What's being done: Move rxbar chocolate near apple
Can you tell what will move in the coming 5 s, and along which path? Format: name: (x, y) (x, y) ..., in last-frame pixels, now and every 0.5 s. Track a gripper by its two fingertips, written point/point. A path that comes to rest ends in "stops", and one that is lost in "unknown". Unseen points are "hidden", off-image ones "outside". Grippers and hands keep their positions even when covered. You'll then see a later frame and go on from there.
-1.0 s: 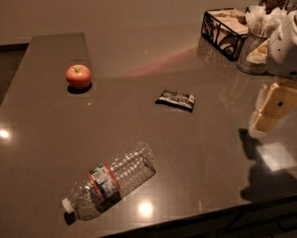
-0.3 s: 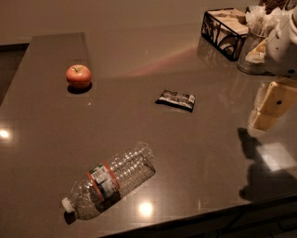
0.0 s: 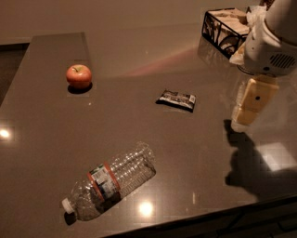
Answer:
black chocolate rxbar: (176, 100) (176, 100) (176, 100) (176, 100) (176, 100) (174, 99) (168, 96) (149, 91) (129, 88) (123, 87) (117, 86)
robot gripper: (238, 130)/(235, 111) (208, 125)/(206, 102) (187, 122)/(187, 97) (177, 124)/(179, 95) (171, 120)/(175, 94) (168, 111)/(171, 95) (162, 102)/(164, 94) (143, 97)/(145, 89) (124, 96)/(125, 87) (117, 94)/(119, 86) (111, 93)/(112, 84)

